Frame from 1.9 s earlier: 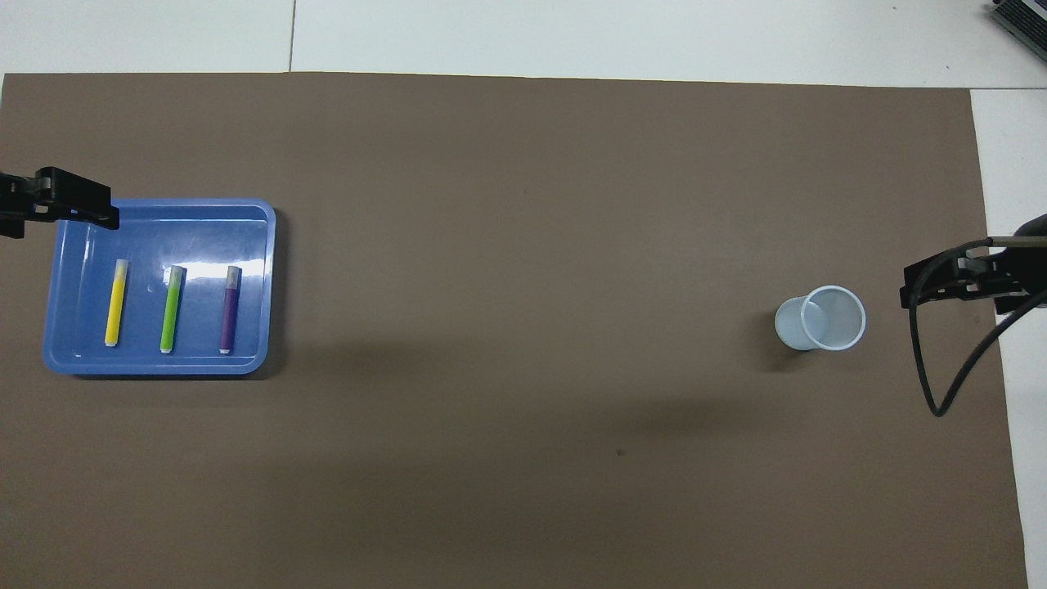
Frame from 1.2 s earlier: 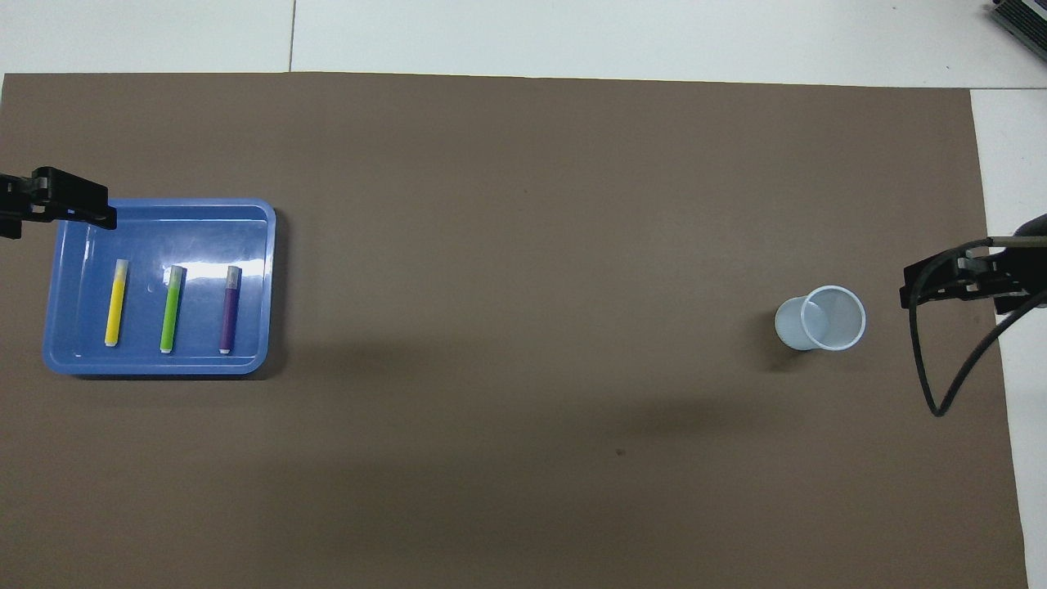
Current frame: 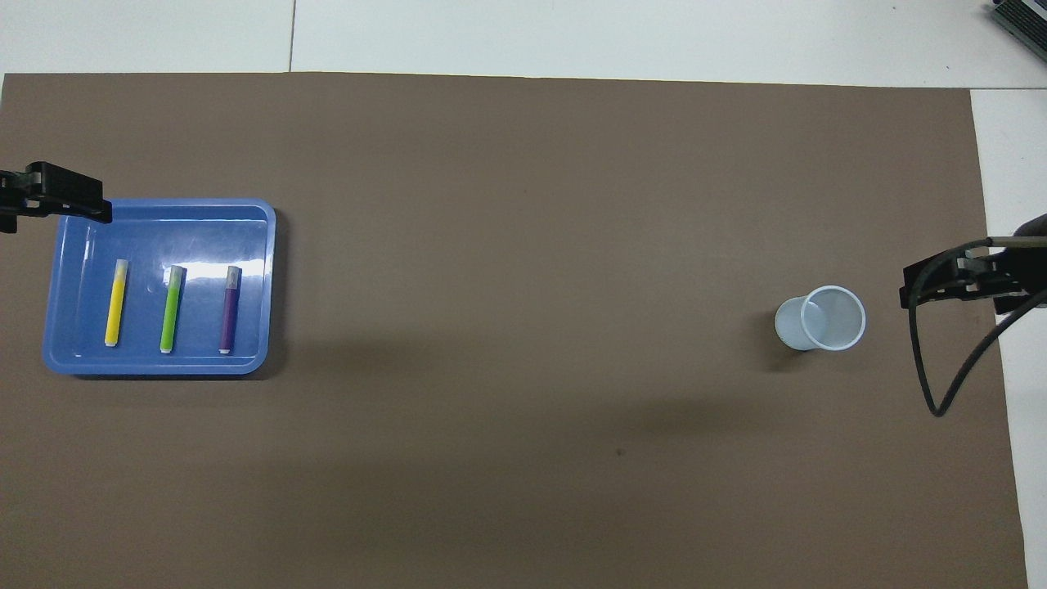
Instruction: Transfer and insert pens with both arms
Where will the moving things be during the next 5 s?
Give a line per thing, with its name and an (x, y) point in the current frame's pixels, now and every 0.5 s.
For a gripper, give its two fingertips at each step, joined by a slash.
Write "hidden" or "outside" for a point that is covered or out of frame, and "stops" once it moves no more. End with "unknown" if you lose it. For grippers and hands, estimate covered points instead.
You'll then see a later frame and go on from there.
robot's left gripper: (100, 211)/(10, 221) (134, 225)/(51, 234) (150, 241)/(74, 250) (185, 251)/(115, 257) (193, 259)/(125, 263) (198, 276)/(132, 277) (205, 283)/(141, 284) (224, 288)/(164, 291) (245, 287)/(188, 289) (247, 303)/(195, 305) (246, 306)/(200, 308)

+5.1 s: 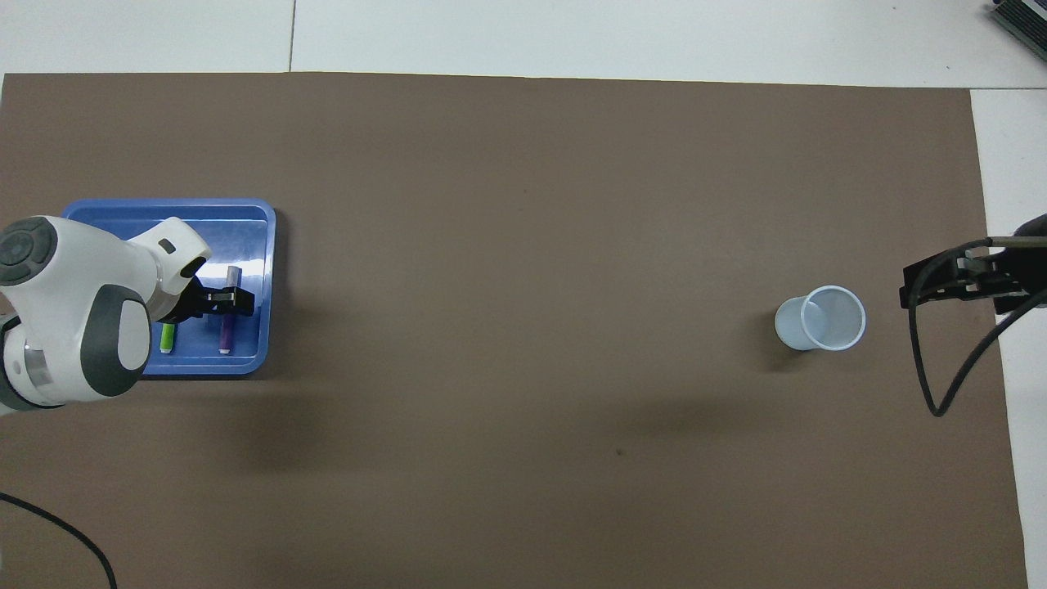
purple pen: (231, 309) (231, 309) (230, 309) (229, 309) (227, 307) (223, 298) (207, 274) (191, 249) (201, 220) (224, 201) (243, 223)
robot's left gripper: (246, 307)/(200, 309) (244, 308)/(209, 310) (236, 308)/(216, 309) (232, 307)/(221, 308) (232, 306)/(222, 307) (229, 296)/(219, 298) (209, 268)/(198, 272) (191, 237)/(181, 246) (193, 203)/(187, 216) (215, 190)/(214, 205) (249, 206)/(249, 221)
robot's right gripper: (997, 305)/(908, 299) (997, 305)/(908, 299) (997, 305)/(908, 299) (997, 305)/(908, 299) (997, 305)/(908, 299) (997, 305)/(908, 299) (997, 305)/(908, 299) (997, 305)/(908, 299) (977, 300)/(887, 297) (866, 287)/(796, 280) (755, 259)/(699, 232)

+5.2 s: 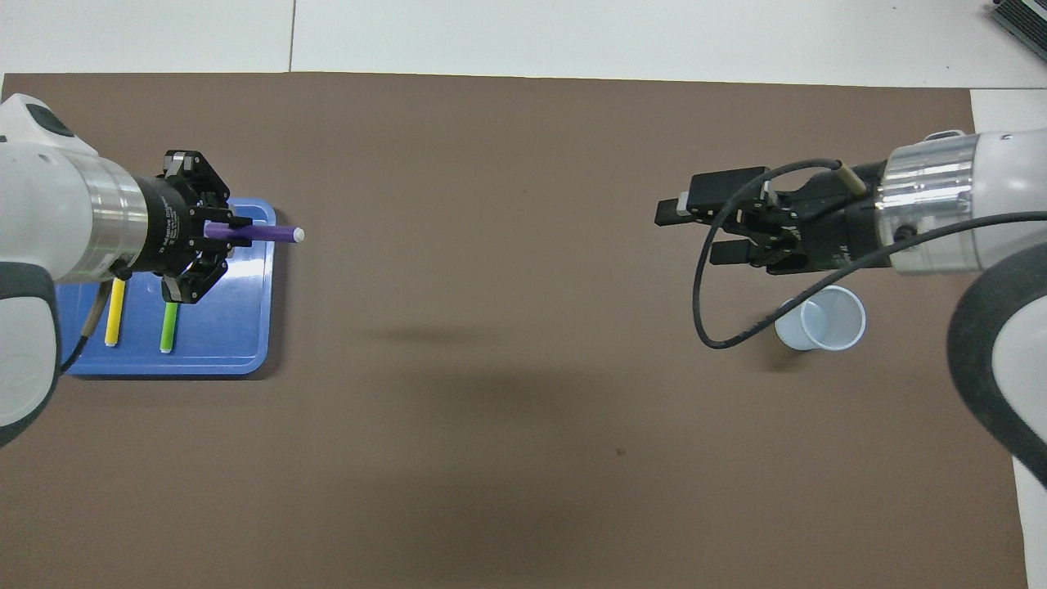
purple pen: (250, 232) (283, 252) (316, 263) (329, 268) stops
robot's left gripper: (240, 222)/(240, 238) (269, 243)/(269, 259) (304, 255)/(305, 271) (316, 259)/(317, 275) (316, 260)/(318, 277) (316, 261)/(317, 277) (314, 260)/(315, 277) (313, 261)/(314, 277) (311, 261)/(313, 278) (311, 261)/(313, 278) (313, 257)/(315, 286)
robot's right gripper: (707, 252)/(657, 215) (557, 250)/(520, 181) (484, 264)/(453, 194) (429, 285)/(402, 214) (384, 307)/(351, 239) (382, 293)/(358, 244) (376, 289)/(355, 247) (368, 279)/(357, 257) (363, 272)/(357, 259) stops

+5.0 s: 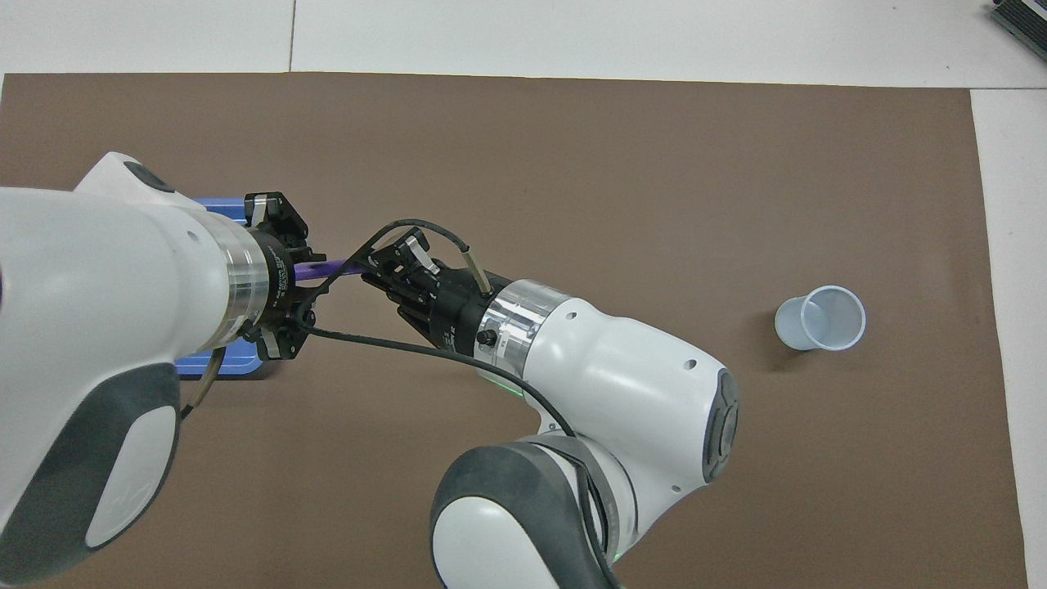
purple pen: (329, 268) (348, 279) (492, 318) (654, 324) (761, 324) hidden hidden hidden (816, 316) hidden hidden
robot's left gripper: (313, 257)/(315, 286) (311, 254)/(313, 292) (304, 272)/(296, 299) (246, 298)/(227, 318) (147, 315)/(116, 333) (115, 334)/(85, 344) (122, 326)/(94, 335) (134, 298)/(102, 309) (137, 288)/(106, 297) (154, 282)/(124, 288) (165, 282)/(129, 286)
robot's right gripper: (367, 269)/(361, 256) (396, 267)/(387, 256) (517, 291)/(504, 289) (671, 294)/(659, 298) (797, 274)/(786, 283) (834, 255)/(824, 265) (816, 273)/(807, 282) (856, 277)/(830, 301) (847, 271)/(795, 310) (737, 294)/(677, 308) (692, 314)/(630, 313)

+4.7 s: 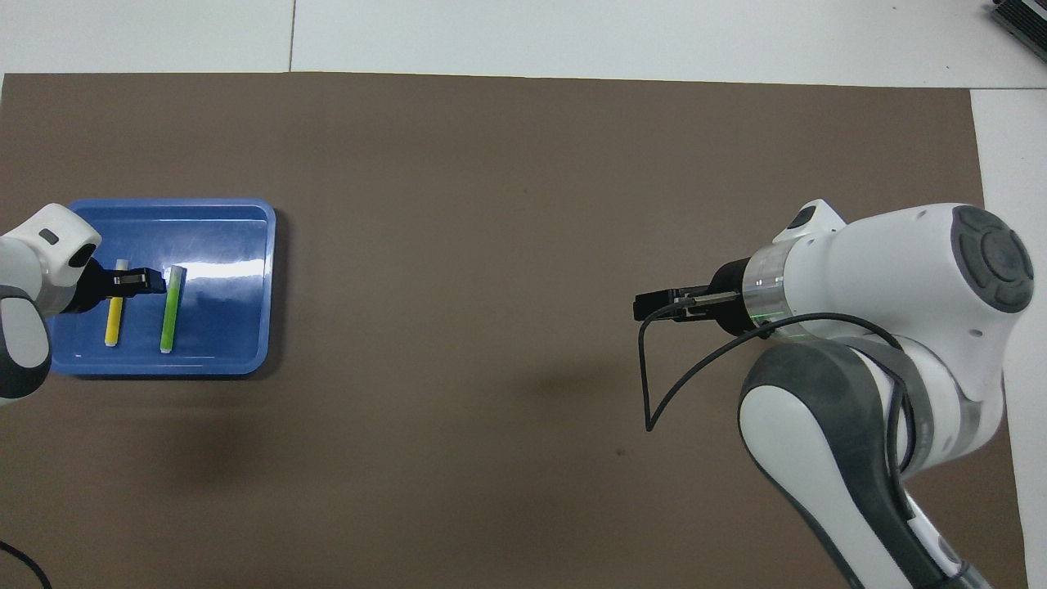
green pen: (172, 309) (172, 309) (172, 309) (171, 309) (169, 309) (168, 310) (176, 301) (180, 278) (182, 258) (215, 250) (251, 246)
robot's left gripper: (159, 284)/(128, 288) (170, 283)/(134, 288) (179, 288)/(144, 293) (182, 293)/(153, 296) (174, 294)/(156, 296) (169, 295)/(159, 296) (179, 288)/(169, 290) (175, 258)/(166, 264) (170, 233)/(162, 244) (189, 231)/(185, 245) (229, 235)/(230, 250)
robot's right gripper: (701, 308)/(639, 311) (688, 316)/(627, 315) (688, 317)/(626, 315) (665, 316)/(605, 304) (652, 320)/(593, 304) (616, 325)/(558, 303) (607, 329)/(550, 305) (604, 330)/(548, 304) (567, 325)/(515, 292) (533, 307)/(489, 258) (474, 314)/(434, 260)

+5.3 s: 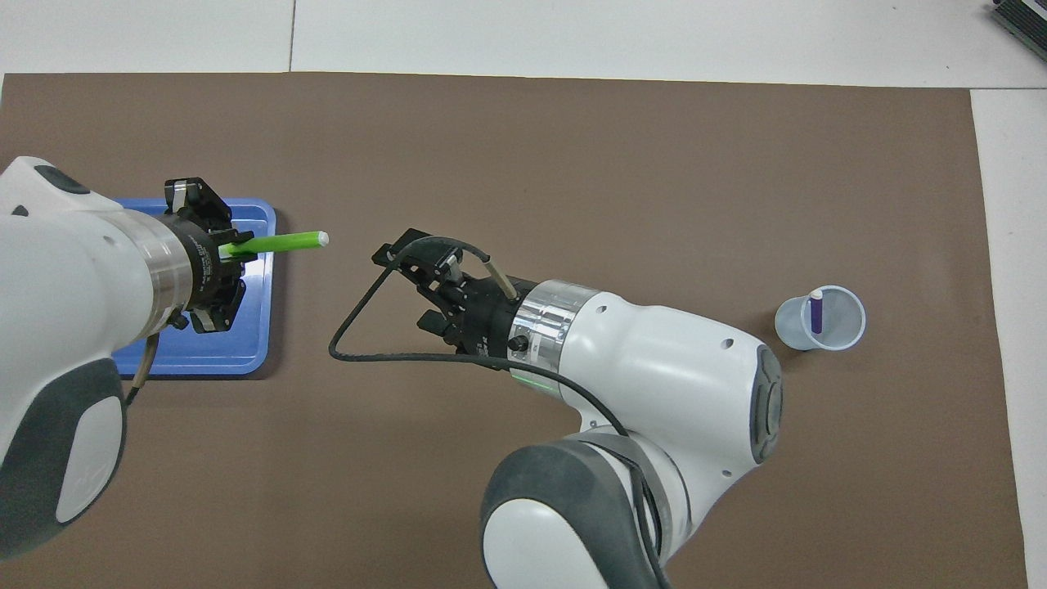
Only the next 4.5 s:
green pen: (272, 244) (301, 254) (313, 262) (316, 266) (313, 267) (311, 265) (311, 265) (311, 265) (314, 266) (322, 274)
robot's left gripper: (241, 236)/(244, 252) (279, 247)/(281, 263) (288, 252)/(289, 268) (287, 255)/(288, 271) (283, 255)/(285, 271) (280, 255)/(281, 271) (280, 255)/(281, 271) (280, 255)/(282, 271) (282, 252)/(284, 279) (285, 249)/(288, 285)
robot's right gripper: (421, 317)/(380, 256) (391, 314)/(346, 253) (372, 293)/(336, 244) (360, 276)/(341, 250) (360, 270)/(346, 251) (359, 266)/(350, 253) (359, 266)/(350, 253) (359, 265)/(350, 253) (360, 264)/(351, 252) (370, 266)/(360, 254)

